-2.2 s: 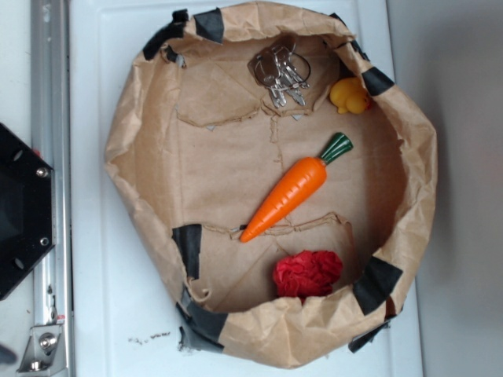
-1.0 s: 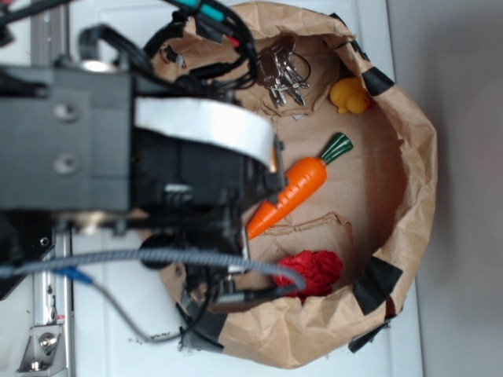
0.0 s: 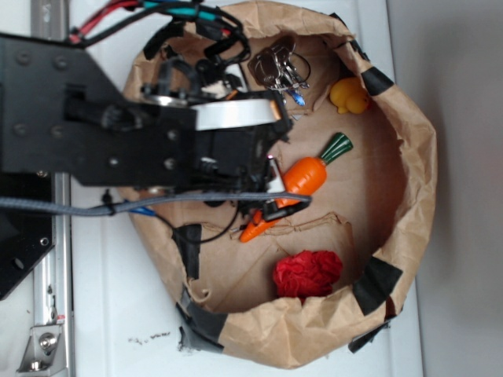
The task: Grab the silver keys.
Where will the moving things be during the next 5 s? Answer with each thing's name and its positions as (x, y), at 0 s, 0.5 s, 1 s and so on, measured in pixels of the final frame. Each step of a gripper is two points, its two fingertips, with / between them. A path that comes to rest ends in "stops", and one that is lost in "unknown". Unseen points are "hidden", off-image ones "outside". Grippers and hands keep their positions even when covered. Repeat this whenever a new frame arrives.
robot's right gripper: (244, 104)/(269, 174) (264, 87)/(290, 157) (269, 90)/(274, 162) (267, 93)/(271, 165) (266, 93)/(270, 165) (257, 70)/(250, 141) (257, 56)/(253, 127) (261, 57)/(260, 124) (274, 53)/(274, 120) (308, 39)/(311, 104) (306, 61)/(307, 97)

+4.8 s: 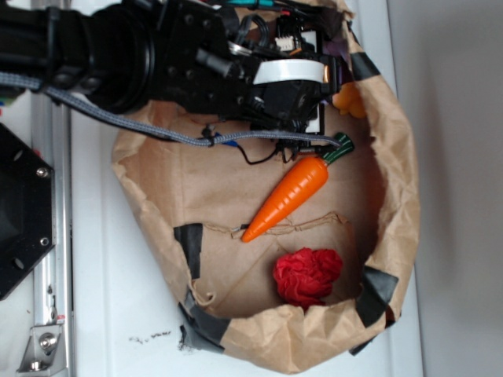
robot's right gripper: (307, 54)/(309, 101) (306, 68)/(307, 90) (282, 80)/(281, 98) (228, 104)/(226, 123) (239, 82)/(236, 109) (249, 65)/(240, 123) (243, 66)/(229, 130) (270, 43)/(262, 109) (283, 45)/(279, 94) (283, 59)/(281, 87) (283, 64)/(282, 83)

